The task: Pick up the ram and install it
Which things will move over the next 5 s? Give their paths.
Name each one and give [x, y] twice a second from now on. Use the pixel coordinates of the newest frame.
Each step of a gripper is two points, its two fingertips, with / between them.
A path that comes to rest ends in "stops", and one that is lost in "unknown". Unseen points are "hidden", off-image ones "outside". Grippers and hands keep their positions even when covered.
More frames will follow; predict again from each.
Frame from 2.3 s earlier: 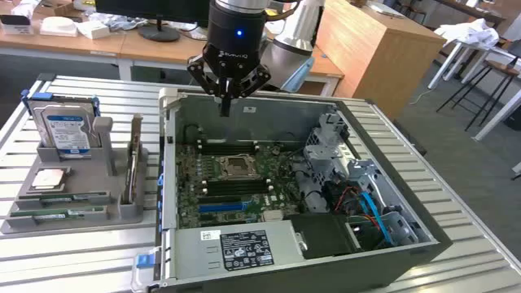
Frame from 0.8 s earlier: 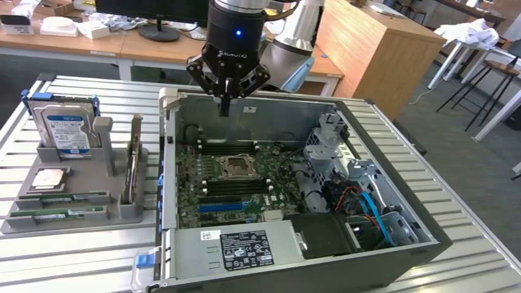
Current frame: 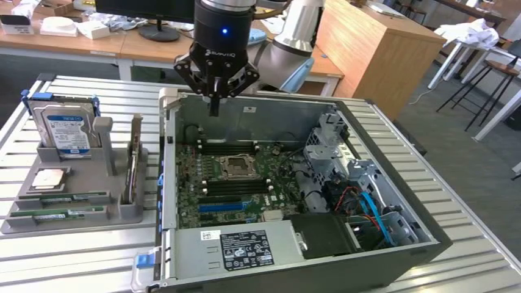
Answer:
robot gripper: [212, 116]/[217, 116] [204, 116]/[209, 116] [197, 116]/[202, 116] [190, 116]/[195, 116] [182, 116]/[187, 116] [173, 116]/[177, 116] [162, 116]/[167, 116] [151, 117]/[156, 117] [140, 117]/[146, 117] [129, 117]/[134, 117] [117, 117]/[123, 117]

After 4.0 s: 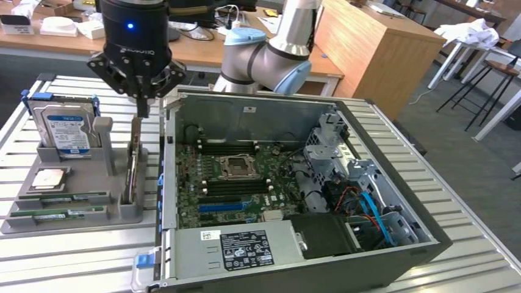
robot gripper: [140, 117]/[146, 117] [129, 117]/[134, 117] [117, 117]/[123, 117] [106, 117]/[111, 117] [92, 117]/[98, 117] [78, 117]/[84, 117] [65, 117]/[70, 117] [56, 119]/[62, 118] [51, 120]/[57, 119] stops

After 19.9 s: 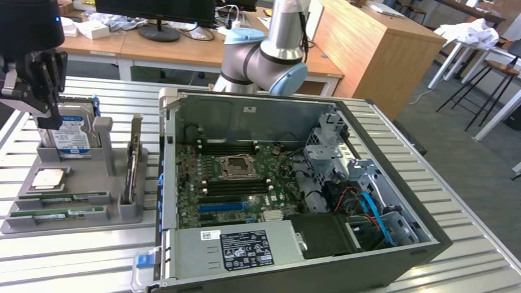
robot gripper: [49, 128]/[51, 125] [48, 130]/[51, 127] [48, 132]/[50, 129] [47, 134]/[49, 131] [47, 137]/[49, 133] [48, 141]/[50, 138] [50, 146]/[52, 143] [51, 150]/[54, 147] [53, 154]/[55, 151] [55, 159]/[57, 155] [56, 162]/[58, 159]

